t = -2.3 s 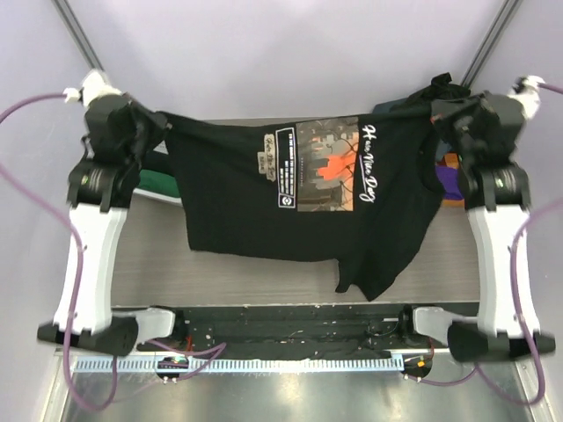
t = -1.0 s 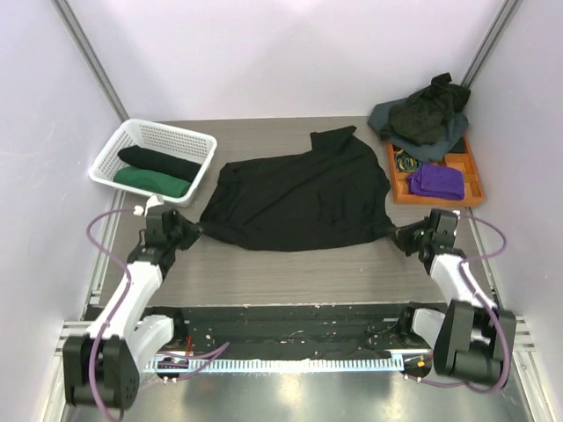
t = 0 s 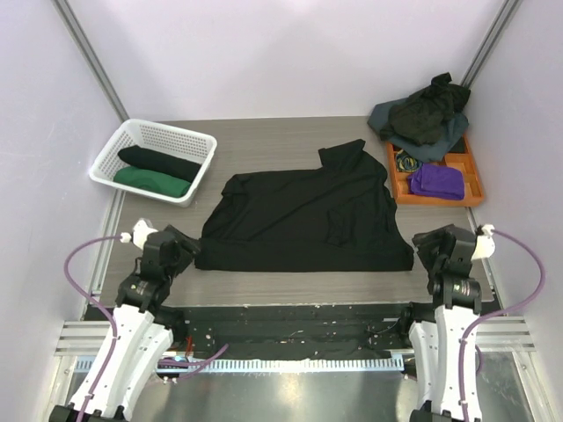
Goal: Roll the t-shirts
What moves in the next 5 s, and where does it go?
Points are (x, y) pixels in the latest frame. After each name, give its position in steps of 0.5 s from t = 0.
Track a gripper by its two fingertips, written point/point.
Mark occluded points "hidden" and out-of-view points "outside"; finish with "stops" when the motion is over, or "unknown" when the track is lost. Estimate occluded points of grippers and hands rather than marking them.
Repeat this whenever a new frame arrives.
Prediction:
white plastic basket: (154, 162) (154, 162) (154, 162) (152, 154) stops
rolled black t-shirt: (160, 163) (160, 163) (160, 163) (157, 155) stops
rolled green t-shirt: (152, 182) (152, 182) (152, 182) (155, 172) (157, 168) stops
robot's left gripper: (185, 255)/(197, 241) (205, 209)/(205, 208) (213, 179)/(213, 179) (211, 148)/(211, 148) (217, 173)/(227, 171) (224, 188)/(232, 187) (229, 189)/(237, 188) (232, 187)/(239, 187) (231, 188)/(232, 188) (225, 173)/(225, 173) (218, 169)/(218, 169)
robot's right gripper: (417, 236)/(425, 251) (401, 211)/(401, 211) (389, 202)/(389, 202) (386, 199)/(386, 199) (386, 199)/(386, 199) (385, 199)/(385, 199) (384, 199)/(384, 199) (384, 199)/(384, 199) (383, 200)/(383, 200) (371, 191)/(372, 191) (359, 169)/(361, 170)

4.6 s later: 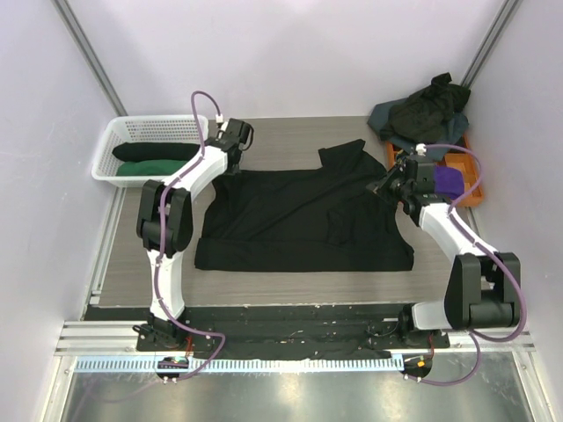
robot's left gripper: (223, 172)/(223, 172) (219, 166)/(219, 166) (220, 160)/(220, 160) (220, 160)/(220, 160) (219, 162)/(219, 162) (218, 163)/(218, 163) (218, 169)/(218, 169) (214, 169)/(214, 169) (211, 168)/(211, 168) (209, 174)/(209, 174) (207, 180)/(207, 180)
robot's right gripper: (369, 187)/(369, 188) (358, 163)/(361, 165) (361, 145)/(367, 148) (357, 136)/(368, 139) (357, 139)/(360, 140) (353, 143)/(353, 143) (356, 141)/(357, 141) (365, 144)/(365, 144) (372, 146)/(372, 146) (375, 164)/(375, 164) (380, 170)/(380, 170)

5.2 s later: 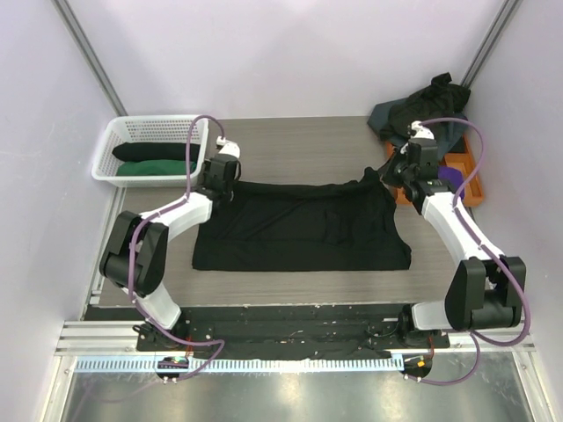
black printed t-shirt: (302, 227) (302, 231) (303, 233) (302, 235) (302, 236) stops
robot's left gripper: (204, 179)/(205, 179) (203, 187)/(203, 187) (206, 203)/(206, 203) (199, 207)/(199, 207) (194, 214)/(208, 218) (194, 208)/(206, 210) (212, 197)/(212, 197) (208, 211)/(208, 211) (201, 226)/(201, 226) (198, 222)/(198, 222) (208, 213)/(208, 213)
robot's right gripper: (381, 171)/(382, 171) (384, 191)/(384, 191) (387, 212)/(387, 212) (385, 227)/(386, 227) (388, 223)/(396, 227) (358, 215)/(365, 217) (293, 206)/(293, 206) (251, 209)/(251, 209) (247, 227)/(247, 227) (240, 223)/(240, 223) (226, 228)/(227, 228)

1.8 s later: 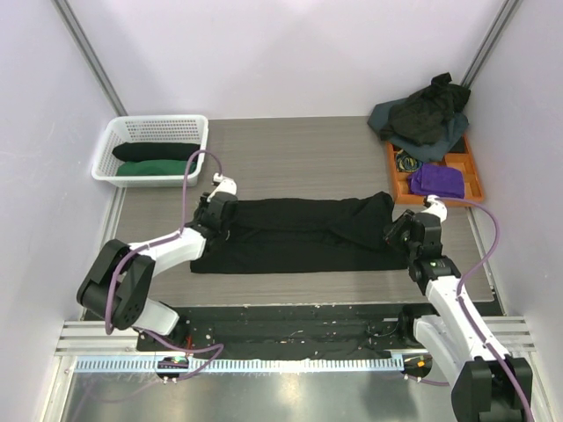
robot's left gripper: (198, 212)/(203, 213) (192, 208)/(205, 211) (211, 197)/(211, 197) (209, 207)/(209, 207) (207, 221)/(207, 221) (198, 227)/(198, 227) (204, 206)/(204, 206) (211, 217)/(211, 217) (212, 218)/(212, 218) (211, 226)/(211, 226) (213, 233)/(213, 233)
robot's right gripper: (386, 227)/(391, 230) (379, 216)/(387, 220) (318, 214)/(319, 214) (259, 205)/(260, 205) (250, 220)/(250, 220) (249, 229)/(249, 229) (226, 219)/(227, 220) (226, 239)/(227, 239) (226, 245)/(227, 245) (227, 243)/(228, 243) (223, 237)/(224, 237)

